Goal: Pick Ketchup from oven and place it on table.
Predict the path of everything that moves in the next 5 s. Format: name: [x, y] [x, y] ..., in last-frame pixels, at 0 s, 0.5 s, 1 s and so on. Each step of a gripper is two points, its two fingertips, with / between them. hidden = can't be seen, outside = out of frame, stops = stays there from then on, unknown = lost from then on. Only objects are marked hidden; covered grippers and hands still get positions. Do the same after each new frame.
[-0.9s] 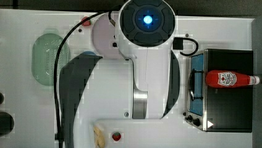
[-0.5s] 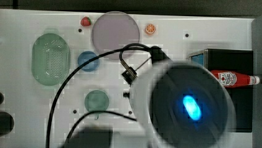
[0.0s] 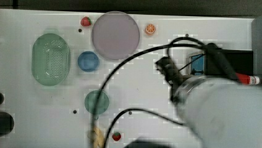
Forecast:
red ketchup bottle: [231, 79] [231, 79] [231, 79] [231, 78] [231, 77] [235, 78] [241, 75] [203, 65] [159, 56] hidden hidden
gripper: [185, 98]/[166, 69] [233, 99]/[226, 72] [248, 99]/[246, 75] [238, 87]/[238, 66] [229, 88]/[228, 67] [230, 87]/[231, 72] [238, 85]/[238, 69] [212, 80]/[205, 61] [147, 68]/[135, 54] [141, 81]/[130, 70] [148, 91]/[140, 80]

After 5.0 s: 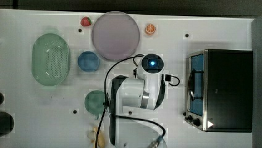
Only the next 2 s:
gripper: [148, 90]/[140, 80] [147, 91]/[137, 78] [142, 79]/[129, 65] [145, 56]/[127, 35] [149, 64]/[129, 42]

